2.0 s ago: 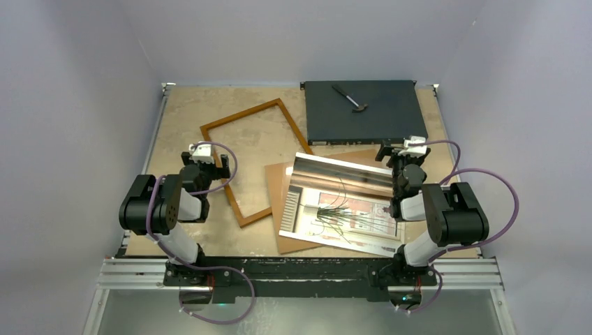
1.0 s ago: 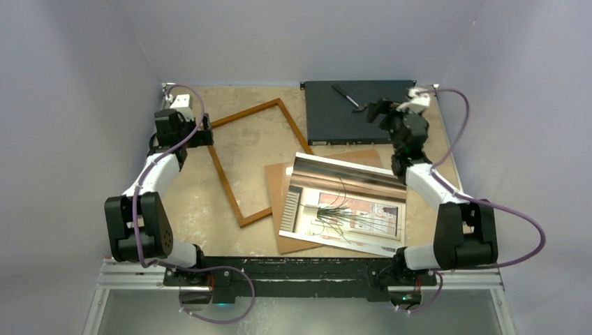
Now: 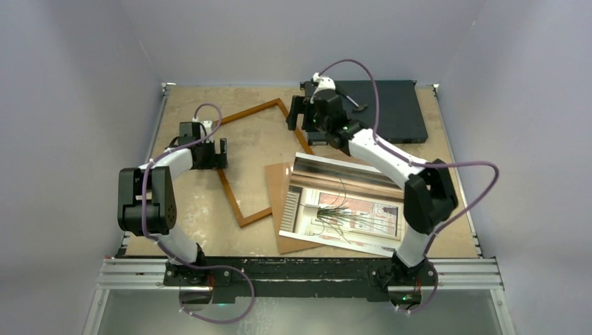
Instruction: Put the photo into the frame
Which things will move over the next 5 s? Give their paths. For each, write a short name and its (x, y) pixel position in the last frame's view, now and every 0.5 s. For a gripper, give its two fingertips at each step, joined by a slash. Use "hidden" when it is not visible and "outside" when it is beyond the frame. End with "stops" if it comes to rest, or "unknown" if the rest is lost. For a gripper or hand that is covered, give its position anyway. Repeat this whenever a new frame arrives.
wooden picture frame: (261, 162) (261, 162) (260, 162) (250, 161) (244, 161) (244, 161) (238, 158) (228, 150) (222, 129) (217, 108) (247, 110)
plant photo: (344, 205) (344, 205) (346, 205) (356, 202) (356, 202) (356, 202) (357, 200) (358, 197) (364, 196) (372, 196) (372, 196)
brown backing board: (328, 201) (328, 201) (329, 201) (339, 198) (339, 198) (339, 198) (339, 197) (340, 193) (348, 192) (358, 192) (358, 192)
robot's left gripper: (204, 166)/(227, 165) (205, 163)/(226, 162) (203, 161)/(220, 161) (195, 156)/(207, 157) (187, 154)/(201, 156) (161, 122)/(181, 121) (158, 134)/(179, 133) (152, 135)/(173, 133) (131, 100)/(156, 97) (118, 108)/(143, 103) (144, 134)/(167, 128)
robot's right gripper: (286, 120)/(309, 120) (258, 179)/(279, 169) (270, 185)/(288, 177) (283, 175)/(300, 168) (276, 172)/(297, 163) (203, 190)/(222, 175) (212, 200)/(222, 191) (207, 190)/(210, 188) (204, 137)/(208, 137) (203, 108)/(206, 110) (249, 96)/(250, 99)

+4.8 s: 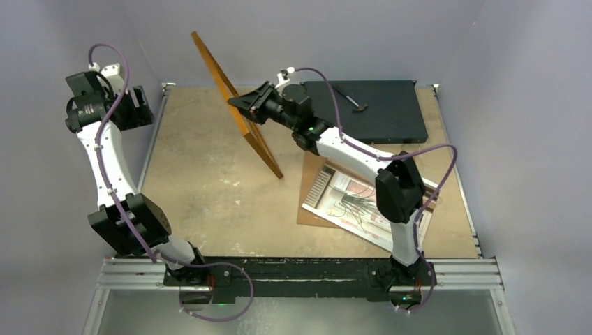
wooden picture frame: (238, 109) (261, 111) (286, 117) (272, 139) (251, 150) (251, 150) (251, 150) (245, 153) (235, 160) stops
robot's left gripper: (131, 123)/(154, 117) (160, 129)/(183, 125) (183, 134)/(205, 132) (185, 145)/(208, 145) (179, 165)/(199, 166) (182, 160)/(203, 160) (191, 156)/(208, 157) (192, 158)/(204, 159) (176, 172)/(190, 173) (170, 138)/(197, 141) (185, 142)/(211, 147)
robot's right gripper: (231, 101)/(232, 104) (264, 94)/(264, 97) (312, 103)/(312, 106) (322, 123)/(323, 128) (319, 157)/(323, 165) (286, 148)/(302, 156) (286, 158)/(303, 163) (278, 161)/(295, 164) (264, 172)/(281, 173) (284, 141)/(305, 146) (311, 155)/(324, 156)

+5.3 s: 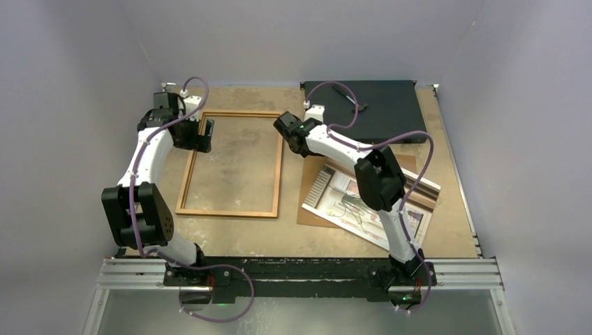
plant photo: (372, 196) (372, 196) (372, 196) (372, 196) (372, 196) (372, 196) (372, 196) (372, 196) (372, 196) (368, 193) (355, 187)
clear plastic sheet: hidden hidden hidden hidden hidden (369, 194) (369, 194) (369, 194) (368, 193) (360, 184) (341, 163)
robot's left gripper: (184, 144)/(210, 149) (184, 145)/(210, 150) (183, 146)/(209, 151) (183, 148)/(209, 152) (248, 145)/(269, 156) (298, 157)/(316, 169) (317, 160)/(327, 164) (322, 157)/(327, 159) (326, 156)/(326, 157) (320, 151)/(321, 151) (302, 125)/(303, 125)
robot's right gripper: (313, 147)/(326, 149) (318, 153)/(328, 154) (323, 152)/(323, 152) (307, 147)/(307, 147) (385, 129)/(405, 147) (389, 155)/(408, 174) (381, 162)/(398, 180) (374, 168)/(392, 186) (371, 171)/(388, 188) (369, 172)/(386, 188) (349, 147)/(368, 156)

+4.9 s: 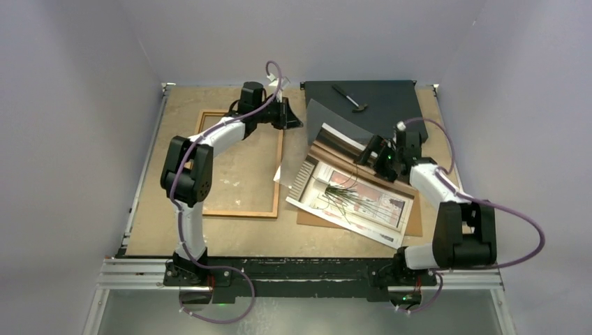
plant photo: (355, 187) (352, 186) (351, 186) (351, 187) (350, 188) (346, 190) (340, 187) (338, 187) (337, 189) stops
clear plastic sheet: (341, 164) (341, 162) (340, 161) (340, 161) (340, 161) (335, 159) (335, 144) (341, 121) (349, 96) (353, 76) (330, 101)
robot's left gripper: (303, 124)/(303, 124) (301, 122)/(301, 123) (300, 123)/(300, 123) (299, 122)/(300, 122) (299, 122)/(299, 122) (297, 122)/(297, 122) (282, 116)/(292, 120) (265, 147)/(274, 153) (269, 161)/(278, 167) (271, 162)/(280, 167) (206, 98)/(219, 98)
robot's right gripper: (355, 161)/(374, 173) (328, 105)/(347, 99) (318, 107)/(326, 95) (320, 112)/(325, 101) (319, 121)/(322, 112) (322, 116)/(322, 116) (324, 101)/(324, 101) (333, 81)/(333, 81) (349, 48)/(349, 48) (358, 19)/(358, 19) (297, 33)/(297, 33)

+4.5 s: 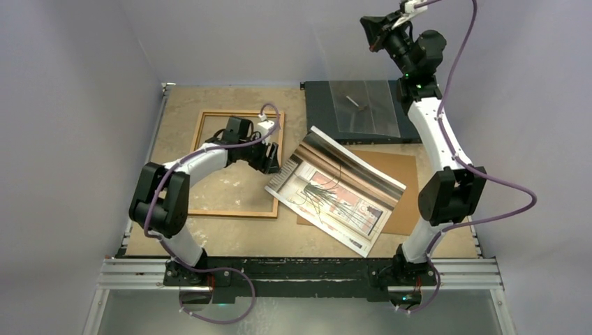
clear plastic sheet: (354, 74) (332, 99) (310, 124) (287, 149) (305, 153) (325, 154) (334, 152) (337, 146) (322, 134) (247, 131) (239, 157)
robot's left gripper: (271, 164)/(280, 169) (213, 99)/(226, 100) (158, 134)/(174, 131) (159, 148)/(175, 147) (169, 162)/(185, 163) (179, 156)/(199, 162) (185, 159)/(194, 160) (188, 163)/(192, 163) (183, 166)/(201, 163) (151, 148)/(172, 145) (157, 156)/(175, 154)
robot's right gripper: (360, 18)/(360, 18) (299, 32)/(299, 32) (264, 62)/(264, 62) (265, 96)/(265, 96) (285, 98)/(285, 98) (326, 93)/(326, 93) (351, 93)/(351, 93) (360, 89)/(360, 89) (327, 80)/(327, 80) (262, 95)/(262, 95) (258, 120)/(258, 120)

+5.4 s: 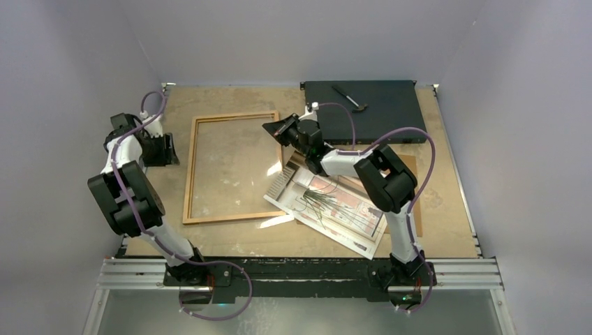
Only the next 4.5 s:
robot's left gripper: (166, 164)/(179, 162) (176, 171)/(183, 170) (180, 175)/(184, 174) stops
robot's right gripper: (264, 125)/(264, 125) (264, 124)/(264, 124) (263, 121)/(263, 121) (264, 117)/(264, 117) (265, 115)/(265, 115) (260, 116)/(263, 120) (256, 128)/(263, 135) (261, 146)/(268, 152) (256, 150)/(262, 154) (260, 155)/(260, 155)

